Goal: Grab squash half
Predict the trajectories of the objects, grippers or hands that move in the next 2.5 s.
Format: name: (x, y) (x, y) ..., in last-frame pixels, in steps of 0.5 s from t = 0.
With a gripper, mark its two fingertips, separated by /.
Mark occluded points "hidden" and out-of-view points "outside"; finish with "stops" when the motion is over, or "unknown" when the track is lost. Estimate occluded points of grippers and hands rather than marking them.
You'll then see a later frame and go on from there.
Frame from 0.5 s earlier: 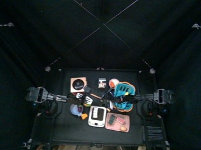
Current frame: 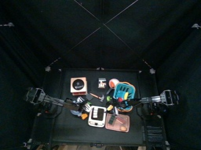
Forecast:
left gripper: (84, 110)/(76, 102) (84, 120)/(79, 111) (85, 121)/(80, 112) stops

